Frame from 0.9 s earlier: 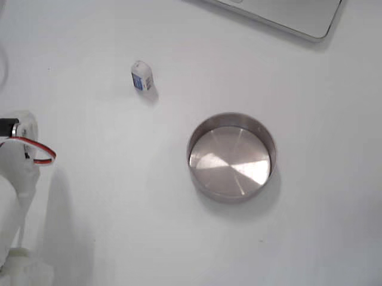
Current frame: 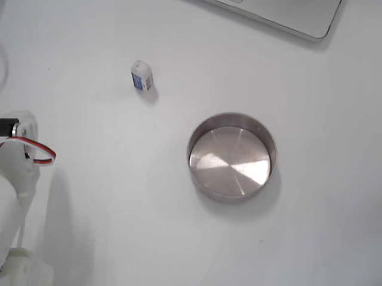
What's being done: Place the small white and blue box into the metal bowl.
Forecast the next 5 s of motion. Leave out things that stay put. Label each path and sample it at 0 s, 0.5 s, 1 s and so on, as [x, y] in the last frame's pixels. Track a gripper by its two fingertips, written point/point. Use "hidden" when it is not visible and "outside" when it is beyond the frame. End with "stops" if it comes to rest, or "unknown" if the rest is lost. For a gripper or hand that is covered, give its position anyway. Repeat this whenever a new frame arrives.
white robot gripper: [18, 113]/[23, 112] [18, 113]/[23, 112] [19, 113]/[23, 111] [28, 109]/[33, 108] [73, 92]/[78, 92] [118, 75]/[122, 77] [123, 72]/[127, 74] [122, 82]/[155, 91] [122, 75]/[164, 85] [126, 65]/[167, 74] [133, 63]/[167, 72]

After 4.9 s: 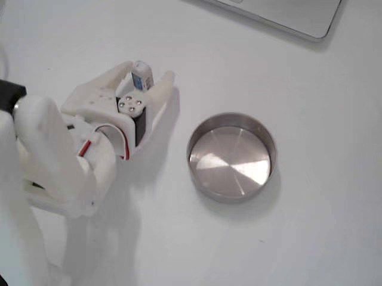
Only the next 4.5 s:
small white and blue box: [142, 76] [134, 90] [134, 90] [157, 85] [188, 95] [240, 147] [233, 146] [225, 146] stops
white robot gripper: [131, 63]/[171, 72] [140, 65]/[150, 69] [140, 64]/[147, 67] [167, 58]/[173, 62] [203, 67]/[209, 71] [264, 122]/[270, 126] outside outside [12, 35]/[17, 33] [21, 94]/[25, 93]

